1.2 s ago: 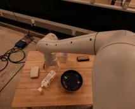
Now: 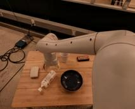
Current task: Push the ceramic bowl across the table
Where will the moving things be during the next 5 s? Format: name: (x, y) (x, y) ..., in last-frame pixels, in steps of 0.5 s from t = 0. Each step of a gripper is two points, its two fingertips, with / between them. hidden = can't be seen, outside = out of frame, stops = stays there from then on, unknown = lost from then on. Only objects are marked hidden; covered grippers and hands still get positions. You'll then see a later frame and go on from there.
robot's right gripper: (47, 72)/(60, 70) (47, 72)/(60, 70) (52, 74)/(65, 74) (59, 78)/(72, 80) (68, 84)/(81, 87) (73, 86)/(86, 90) (76, 87)/(88, 91) (79, 88)/(91, 93) (81, 90)/(94, 96) stops

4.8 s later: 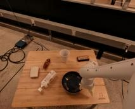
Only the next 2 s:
black ceramic bowl: (73, 82) (74, 83) (74, 83) (74, 83) (76, 83)
robot's right gripper: (81, 90)/(94, 96) (83, 90)/(95, 96) (82, 87)/(95, 91) (82, 83)/(94, 86) (85, 81)/(97, 84)

